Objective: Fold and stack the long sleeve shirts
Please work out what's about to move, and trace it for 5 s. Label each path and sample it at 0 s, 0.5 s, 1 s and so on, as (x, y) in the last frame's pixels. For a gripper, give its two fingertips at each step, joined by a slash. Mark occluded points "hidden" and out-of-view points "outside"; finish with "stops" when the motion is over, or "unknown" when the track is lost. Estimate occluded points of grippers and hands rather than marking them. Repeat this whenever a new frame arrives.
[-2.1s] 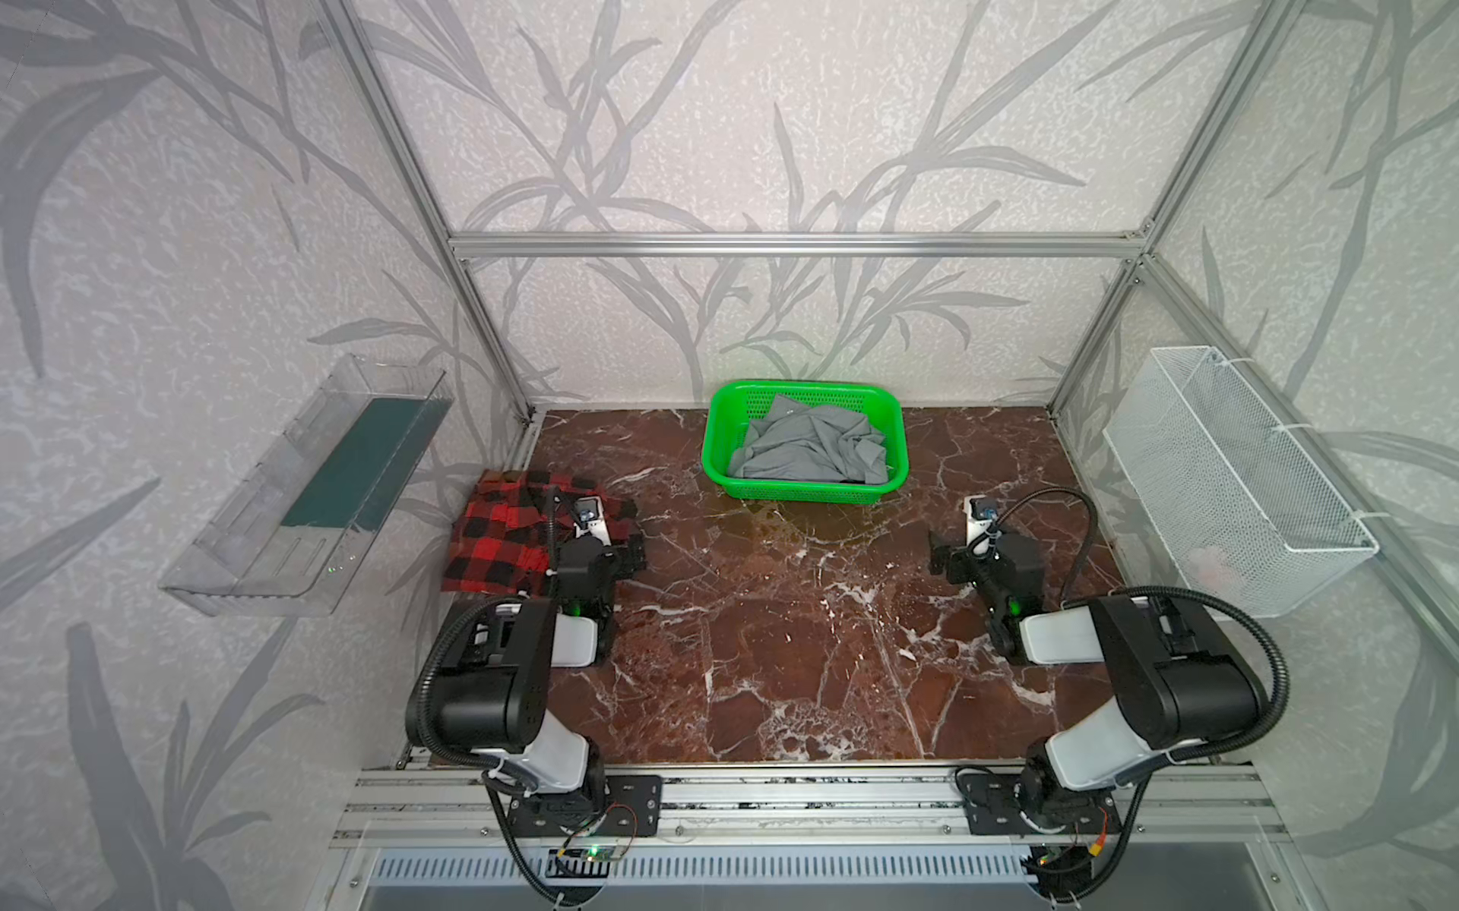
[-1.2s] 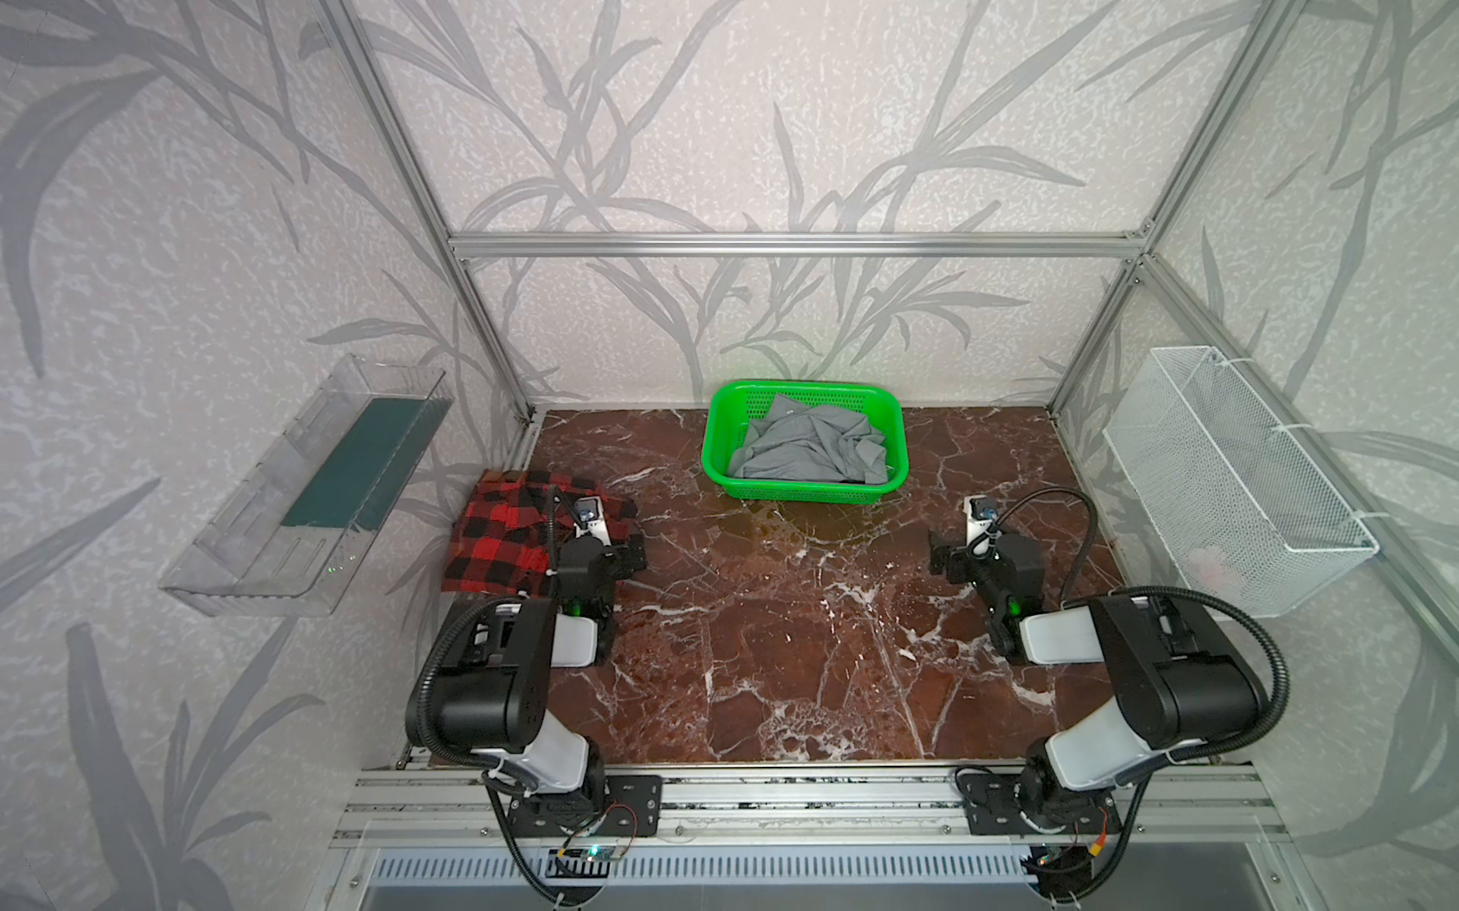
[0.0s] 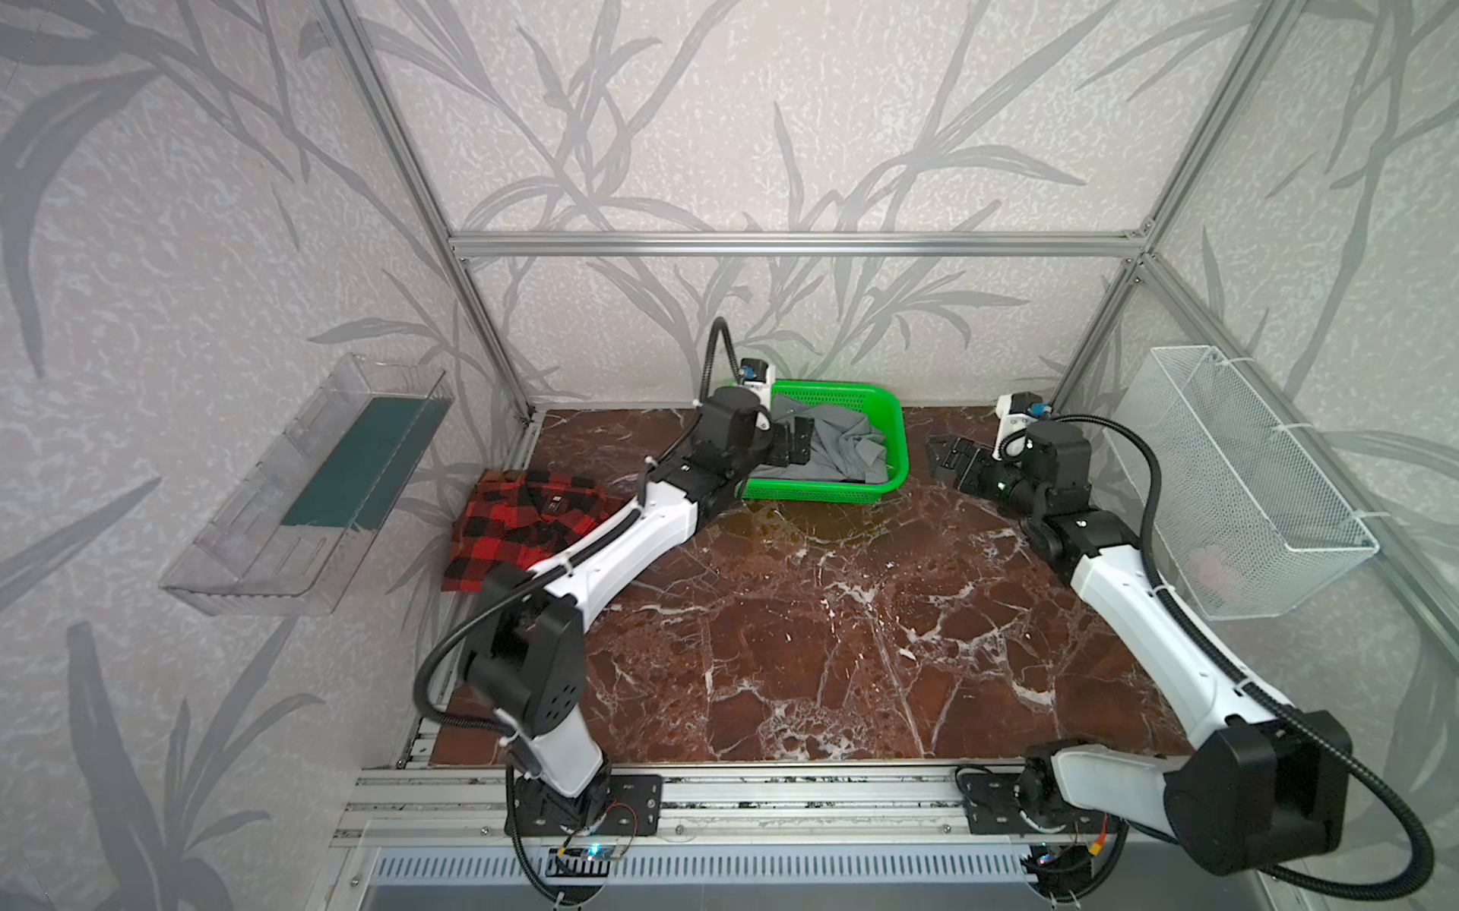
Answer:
gray long sleeve shirt: (809, 444) (809, 444) (809, 444) (814, 417) (768, 342) (595, 455) (686, 569) (782, 524) (787, 532) (785, 538) (783, 544)
green plastic basket: (805, 440) (805, 440) (805, 440) (805, 440) (805, 442) (837, 433) (964, 469) (1051, 494) (1067, 489) stops
robot's left gripper: (758, 415)/(811, 422) (847, 443)/(893, 460) (860, 453)/(860, 453) (845, 336)/(845, 336) (719, 201)/(720, 201) (553, 203)/(553, 203) (712, 326)/(713, 326) (753, 350)/(754, 351) (773, 363)/(773, 363) (782, 368)/(782, 368) (792, 370)/(792, 370)
robot's right gripper: (929, 441)/(973, 456) (941, 462)/(991, 478) (933, 468)/(977, 484) (910, 451)/(942, 468) (897, 460)/(917, 473) (918, 471)/(923, 475) (1018, 534)/(1022, 540) (1073, 582)/(1075, 589) (1075, 547)/(1081, 583) (1001, 532)/(1027, 571) (838, 533)/(874, 536)

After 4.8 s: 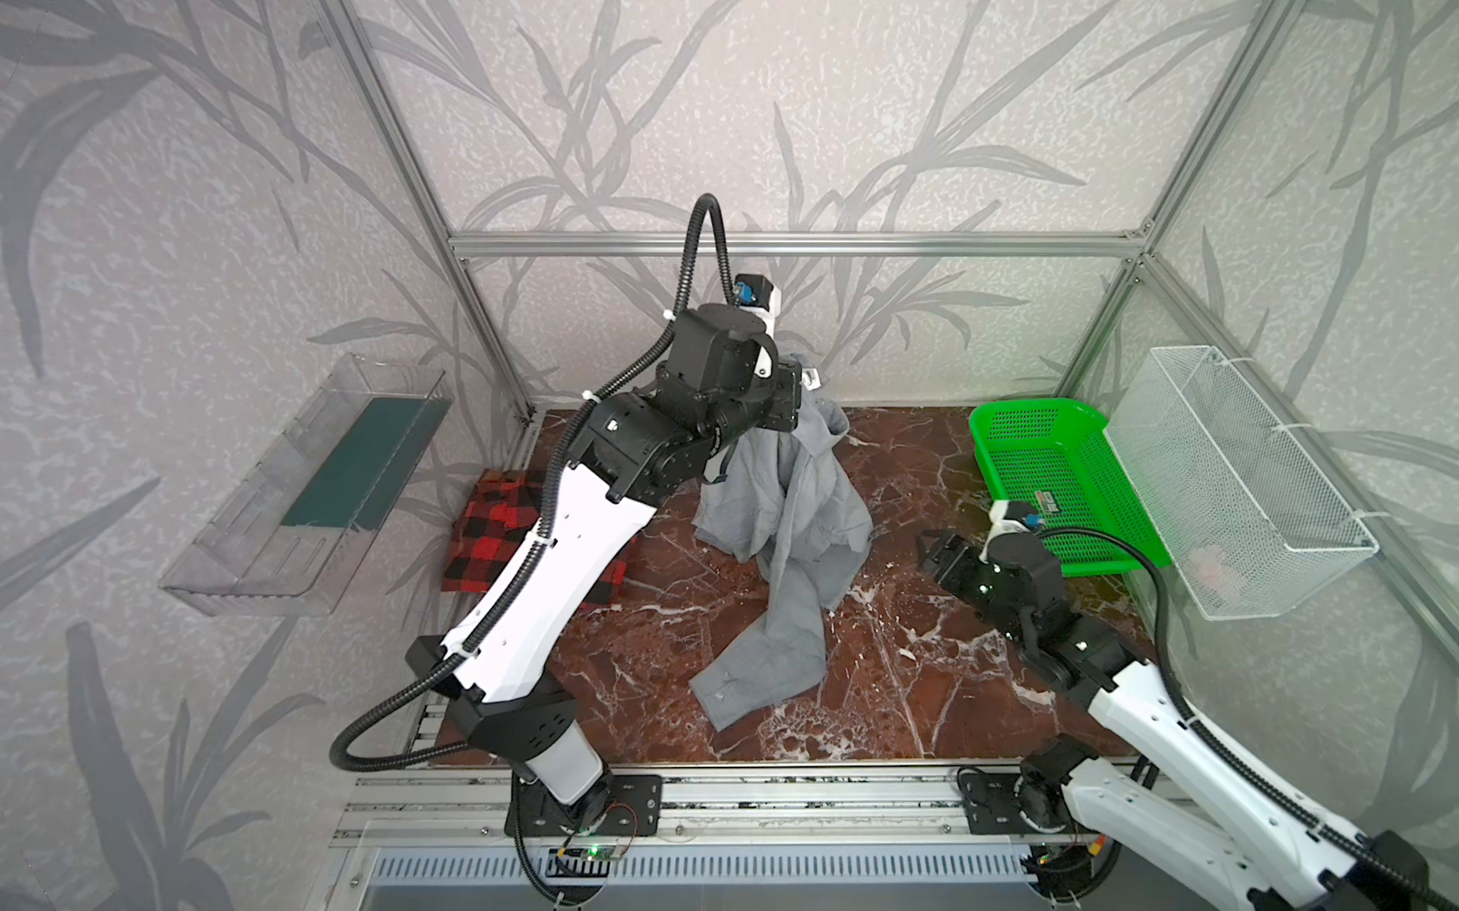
gray long sleeve shirt: (784, 542) (782, 547) (784, 552) (816, 557) (829, 585) (832, 592) (832, 592) (862, 556) (864, 571) (864, 587) (864, 597)
robot's left gripper: (788, 372)/(788, 372) (789, 376)/(789, 376) (781, 394)/(781, 394) (755, 443)/(779, 448) (719, 536)/(754, 546) (690, 556)/(724, 555) (688, 563)/(721, 554) (683, 554)/(717, 546) (726, 532)/(755, 532) (694, 534)/(727, 530) (659, 543)/(687, 530)
robot's right gripper: (923, 534)/(956, 556) (791, 534)/(825, 528) (795, 519)/(796, 519) (944, 452)/(944, 452) (953, 471)/(975, 484) (862, 516)/(889, 527) (830, 580)/(844, 586) (883, 423)/(883, 423) (903, 423)/(903, 423) (937, 500)/(962, 511) (843, 511)/(883, 509)

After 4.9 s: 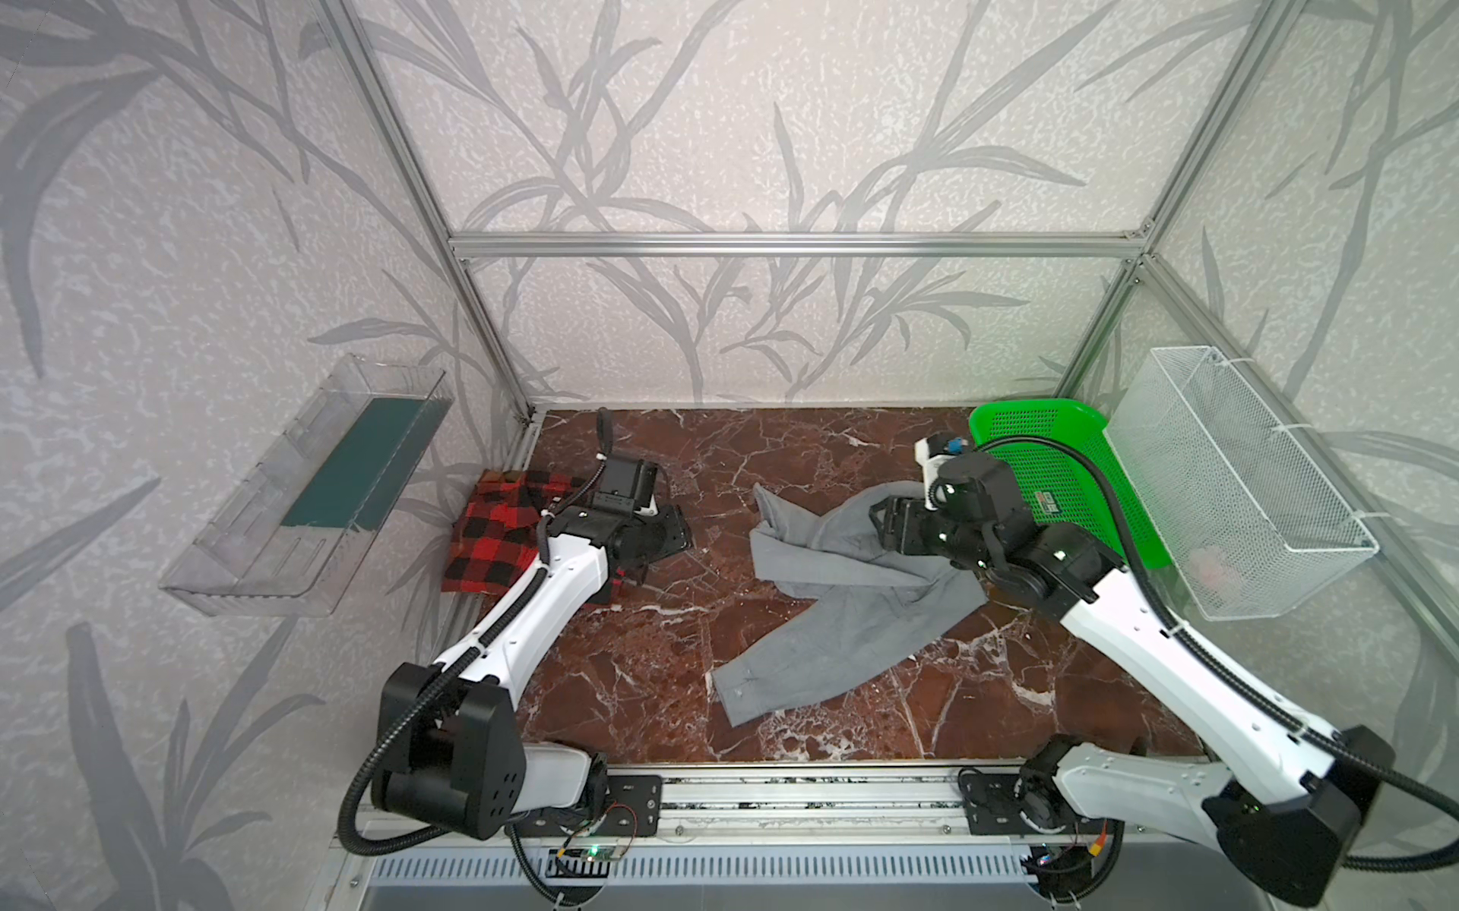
gray long sleeve shirt: (864, 597) (864, 597) (864, 597) (874, 568) (881, 563) (887, 564) (884, 572) (875, 569) (849, 558) (824, 567) (820, 582)
robot's left gripper: (663, 543)/(692, 531) (642, 533)/(673, 518) (638, 533)/(670, 518) (661, 534)/(691, 521) (712, 515)/(746, 506) (763, 499)/(796, 491) (760, 516)/(787, 510) (782, 472)/(782, 472) (693, 360)/(693, 360) (662, 467)/(674, 464) (644, 531)/(676, 514)
robot's right gripper: (872, 512)/(910, 514) (741, 564)/(779, 545) (767, 558)/(772, 555) (839, 458)/(839, 458) (956, 432)/(956, 432) (995, 456)/(995, 456) (981, 481)/(982, 481) (985, 493)/(985, 493) (1012, 471)/(1012, 471) (992, 477)/(992, 477) (977, 490)/(977, 490)

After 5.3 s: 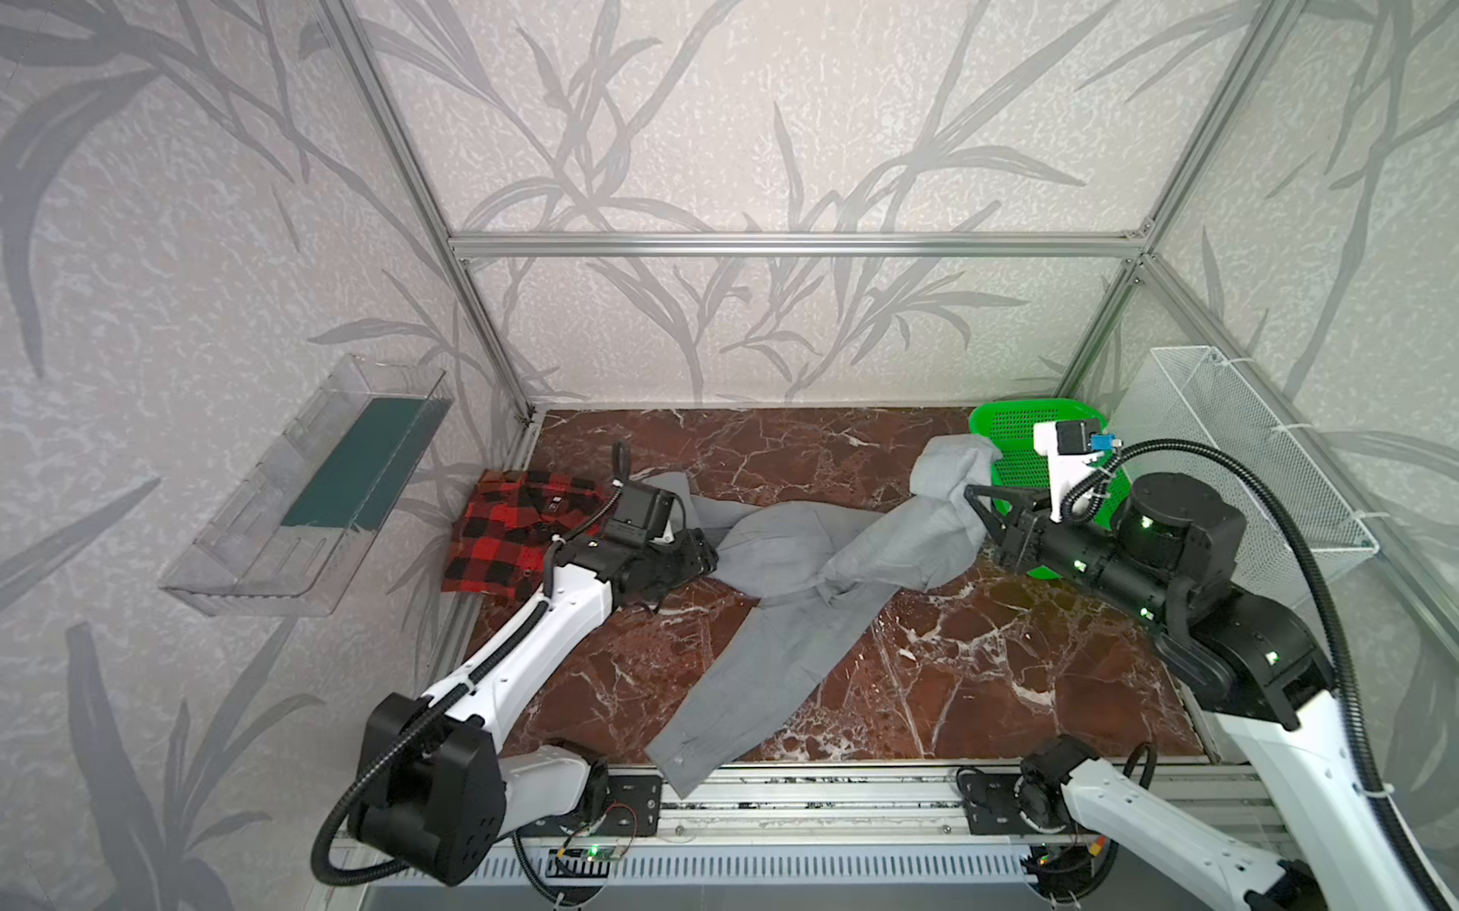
gray long sleeve shirt: (818, 583) (818, 583) (831, 581) (843, 578) (848, 577) (831, 587) (809, 602) (797, 616) stops
robot's left gripper: (685, 574)/(718, 557) (763, 602)/(807, 608) (761, 568)/(800, 596) (715, 535)/(745, 549) (714, 541)/(723, 545) (693, 561)/(698, 565) (717, 603)/(726, 609) (720, 611)/(747, 620) (634, 596)/(668, 587) (612, 594)/(645, 579) (611, 600)/(643, 585)
robot's right gripper: (970, 491)/(970, 491) (974, 482)/(974, 482) (992, 471)/(992, 471) (1023, 469)/(1023, 469) (1037, 470)/(1037, 470) (1002, 459)/(1002, 459) (949, 446)/(949, 446) (938, 470)/(961, 483) (825, 568)/(848, 569) (770, 629)/(790, 629) (773, 634)/(790, 634)

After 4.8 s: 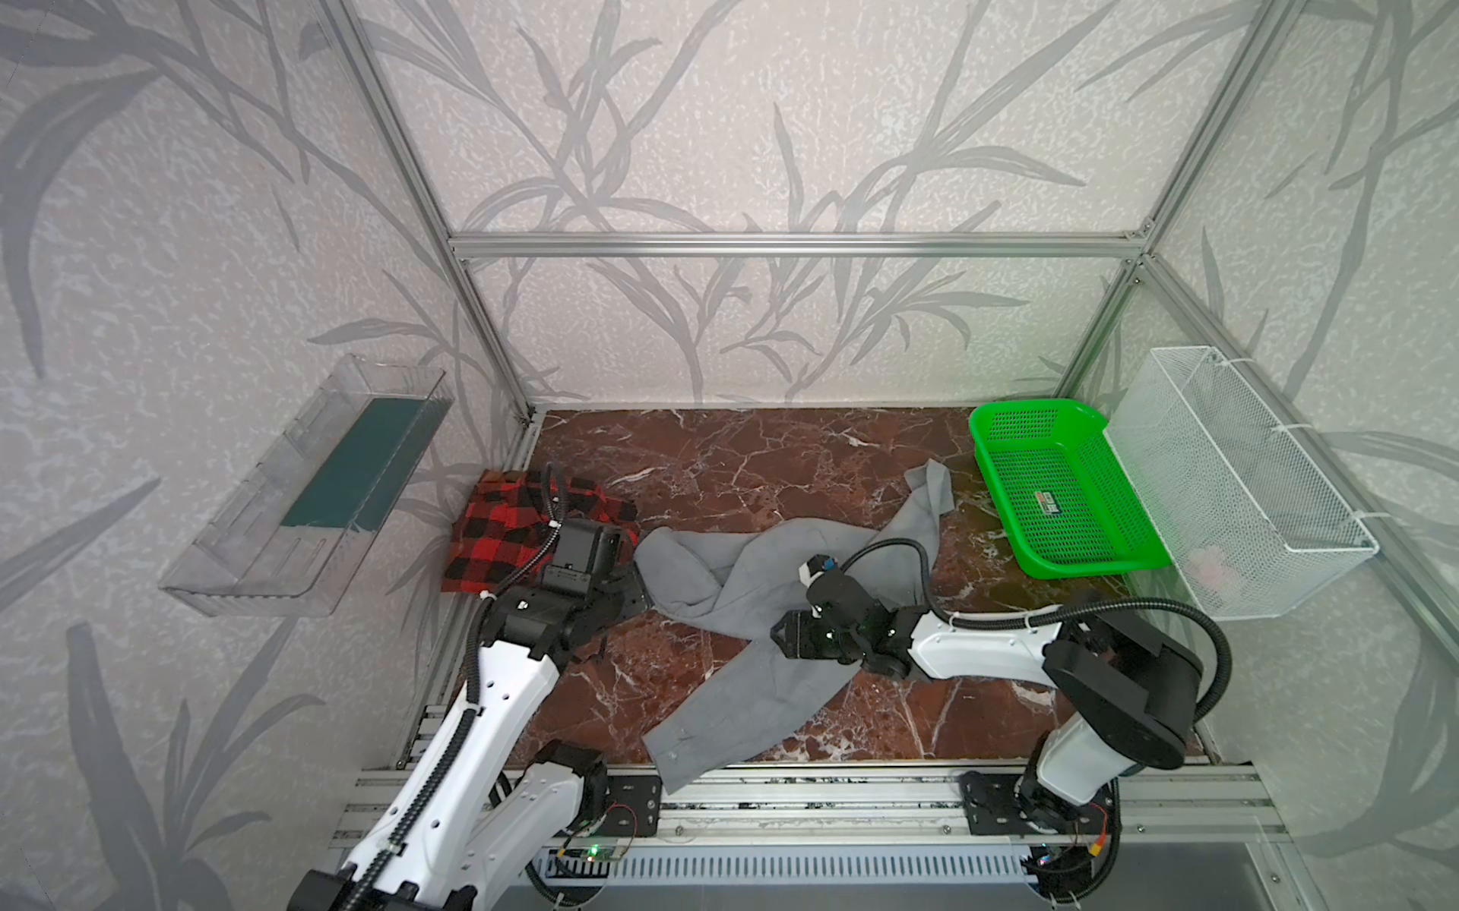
robot's left gripper: (610, 599)/(643, 585) (615, 607)/(647, 593) (645, 596)/(676, 586) (713, 573)/(744, 578) (718, 602)/(754, 622) (700, 602)/(734, 620) (708, 601)/(733, 614) (712, 603)/(716, 604) (708, 538)/(708, 538) (692, 489)/(692, 489) (694, 461)/(694, 461)
robot's right gripper: (772, 633)/(794, 634) (766, 609)/(766, 609) (798, 479)/(798, 479) (794, 488)/(794, 488) (779, 493)/(779, 493) (777, 502)/(777, 502) (781, 515)/(781, 515) (782, 515)/(782, 515) (787, 501)/(794, 504) (865, 498)/(891, 508) (865, 571)/(886, 585)

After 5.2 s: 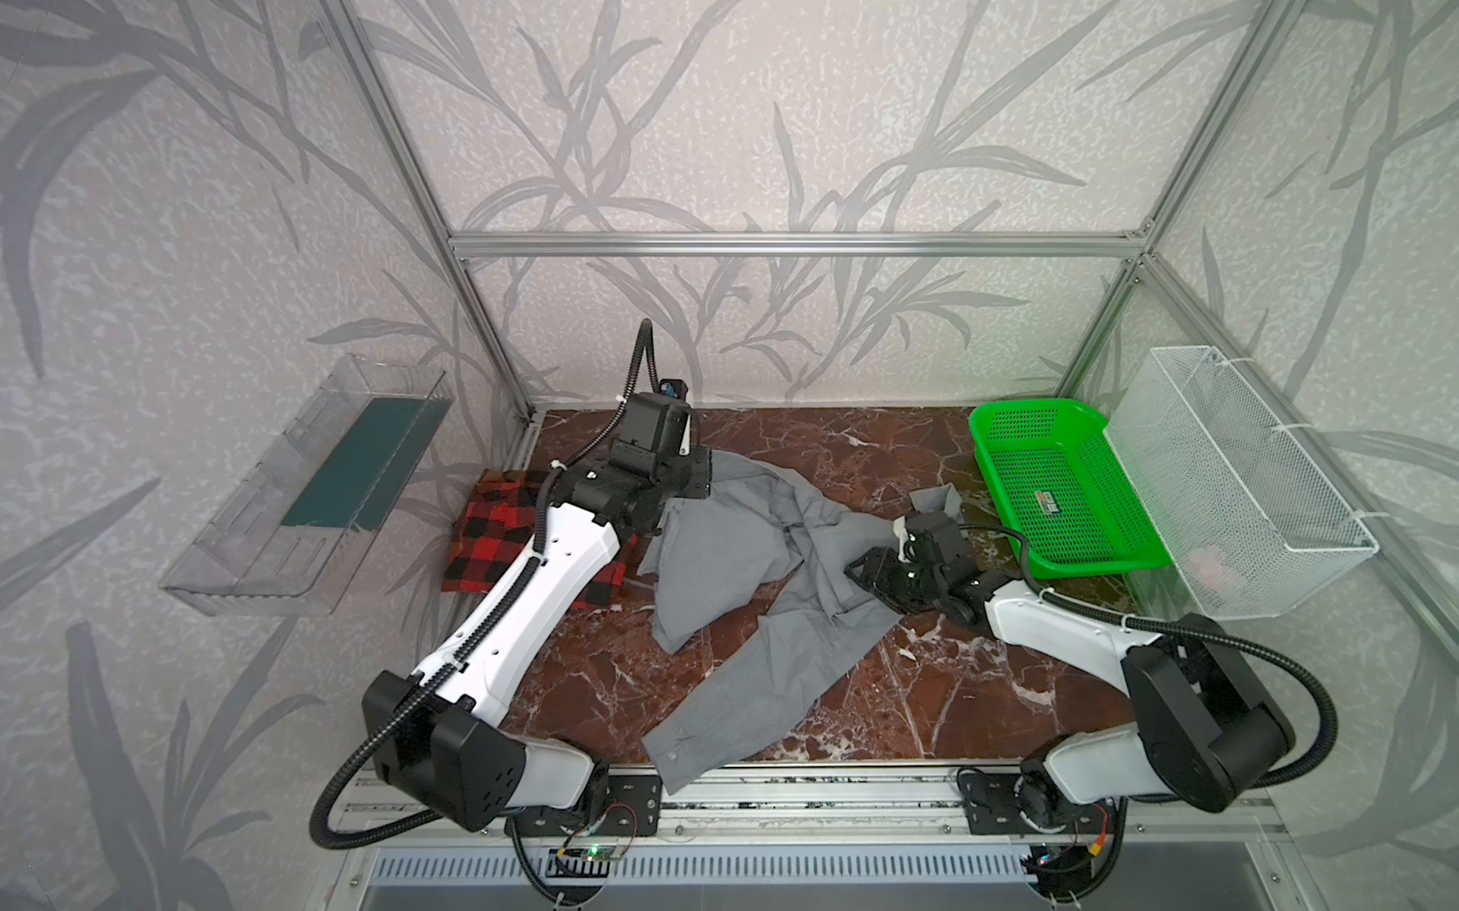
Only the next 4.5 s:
gray long sleeve shirt: (775, 592) (773, 590) (785, 547) (809, 496) (876, 415) (868, 443) (810, 542) (793, 400) (916, 388) (888, 517)
robot's left gripper: (693, 460)/(694, 460) (694, 453)/(694, 453) (685, 446)/(685, 446) (669, 307)/(669, 307) (702, 134)/(702, 134) (669, 295)/(669, 295) (757, 355)/(757, 355) (767, 222)/(767, 222) (702, 92)/(703, 92) (724, 445)/(724, 445)
robot's right gripper: (847, 570)/(866, 584) (839, 582)/(853, 593) (854, 539)/(854, 539) (990, 330)/(990, 330) (1093, 116)/(1093, 116) (1140, 230)/(1140, 230) (889, 362)/(889, 362) (884, 269)/(884, 269) (1264, 24)/(1264, 24) (932, 377)/(932, 377)

